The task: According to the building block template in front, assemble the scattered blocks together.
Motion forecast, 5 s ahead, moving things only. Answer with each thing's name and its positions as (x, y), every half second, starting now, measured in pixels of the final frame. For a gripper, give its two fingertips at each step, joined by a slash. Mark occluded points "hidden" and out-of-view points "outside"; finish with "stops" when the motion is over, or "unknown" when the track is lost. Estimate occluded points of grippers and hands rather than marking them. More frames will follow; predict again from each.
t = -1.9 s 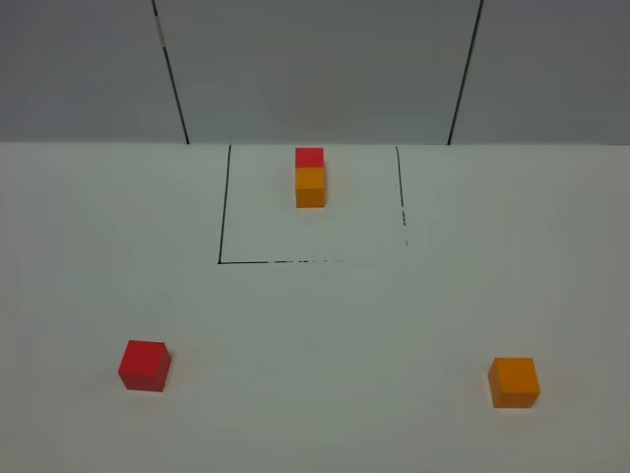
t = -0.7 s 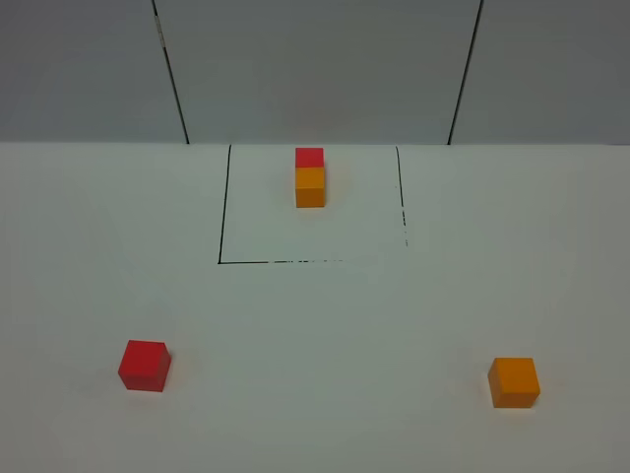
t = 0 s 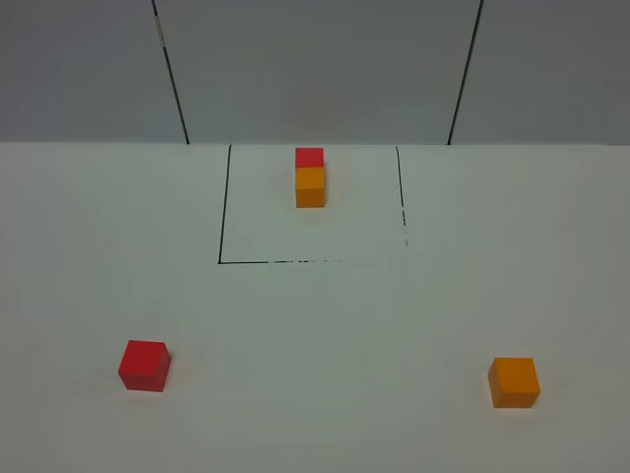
red cube: (145, 366) (145, 366) (145, 366) (145, 366) (145, 366) (145, 366) (145, 366) (145, 366) (145, 366) (144, 368) (139, 346)
left gripper: outside outside outside (0, 404)/(12, 404) (0, 371)/(61, 374) (26, 364)/(102, 368) (57, 364)/(140, 369) (97, 365)/(174, 372) (108, 379)/(182, 384) (116, 381)/(170, 386) (114, 356)/(161, 364)

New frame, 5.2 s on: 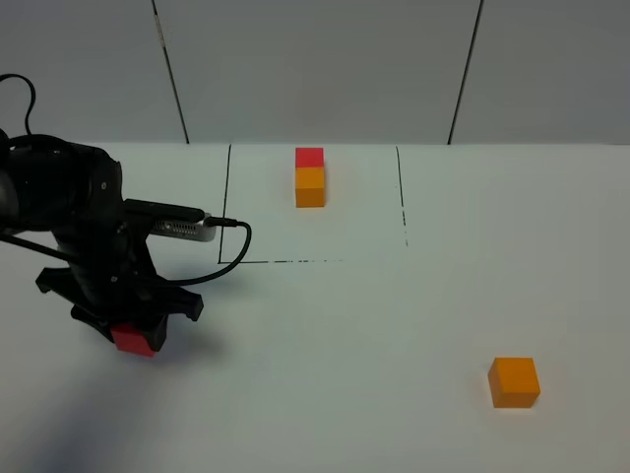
red cube: (136, 331) (136, 279) (196, 280) (237, 279) (284, 289) (291, 305) (293, 310) stops
left gripper: (111, 340)/(157, 350) (123, 274)/(151, 303) (190, 269)/(195, 306) (234, 267)/(232, 306) (283, 276)/(281, 313) (291, 291)/(288, 328) (293, 297)/(290, 333) (294, 290)/(291, 343) (298, 265)/(295, 335) (289, 229)/(294, 293) (148, 195)/(181, 234)

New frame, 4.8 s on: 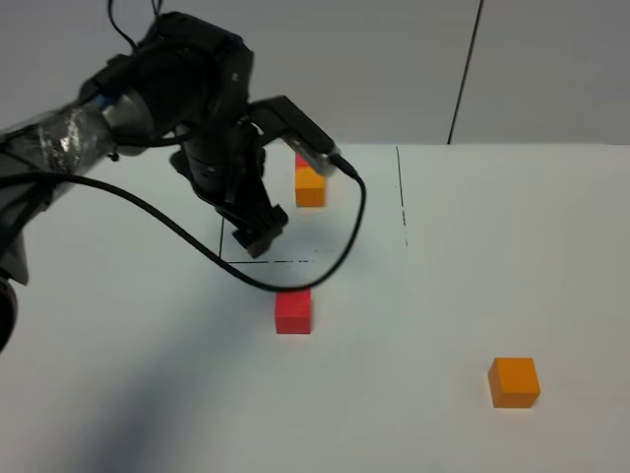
left gripper: (217, 203)/(256, 255) (74, 186)/(99, 212) outside outside outside outside outside outside outside outside outside

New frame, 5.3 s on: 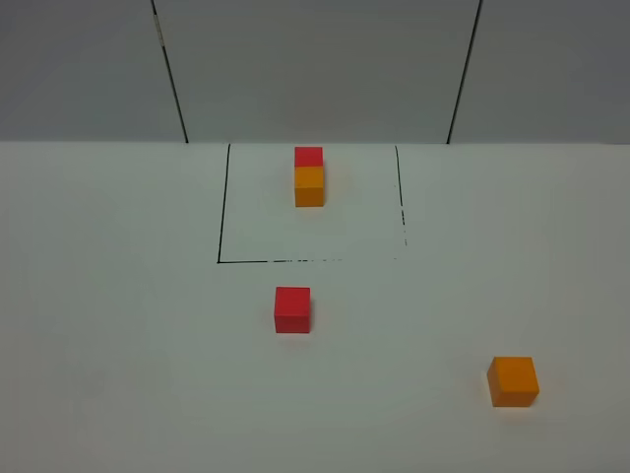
orange cube: (514, 382) (514, 382) (514, 382) (514, 382) (514, 382) (514, 382) (514, 382) (507, 355) (474, 274) (421, 269) (375, 287)
right gripper: outside (553, 369)/(628, 370) (475, 382)/(570, 380) (470, 389)/(561, 387) (464, 395)/(553, 394) (467, 404)/(550, 401) (475, 403)/(546, 402) (490, 379)/(527, 368) (476, 306)/(493, 274) (425, 298)/(427, 260) (377, 315)/(379, 276)

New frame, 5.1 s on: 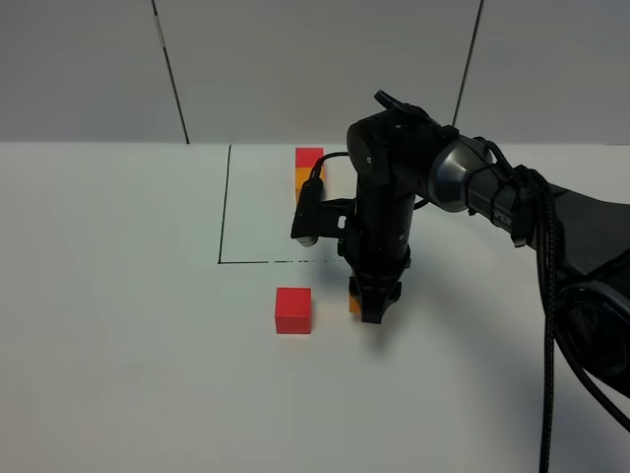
orange cube: (367, 290) (350, 313) (347, 319) (345, 314) (340, 311) (335, 310) (330, 309) stops
right gripper: (369, 317)/(371, 279) (351, 341)/(354, 301) (346, 347)/(349, 306) (345, 344)/(347, 303) (341, 342)/(343, 301) (338, 342)/(338, 299) (334, 341)/(334, 299) (333, 341)/(333, 299) (329, 346)/(331, 294) (316, 333)/(329, 274) (303, 266)/(349, 221)

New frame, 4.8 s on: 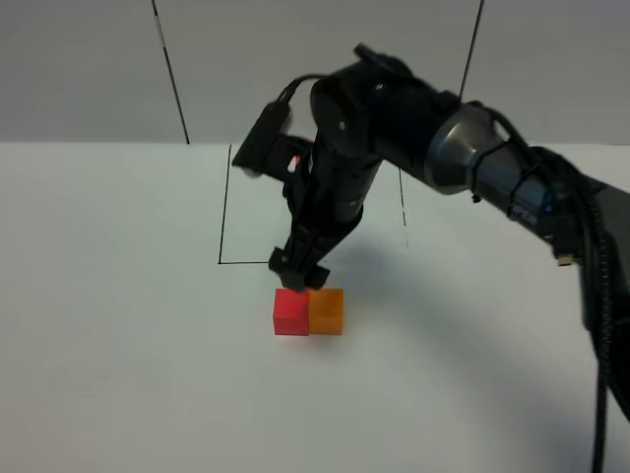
red cube: (291, 311) (291, 311) (291, 311) (291, 311) (291, 311) (291, 311) (291, 311) (291, 310) (291, 306) (290, 303) (285, 274)
orange cube: (326, 311) (326, 311) (326, 311) (326, 311) (326, 311) (326, 311) (326, 311) (326, 311) (325, 311) (324, 310) (315, 296)
right gripper: (293, 289)/(326, 237) (324, 218)/(397, 187) (356, 236)/(430, 203) (349, 293)/(388, 233) (318, 326)/(331, 258) (309, 346)/(318, 276) (307, 359)/(315, 286) (305, 355)/(314, 287) (304, 345)/(314, 289) (302, 336)/(313, 291) (287, 306)/(315, 275)

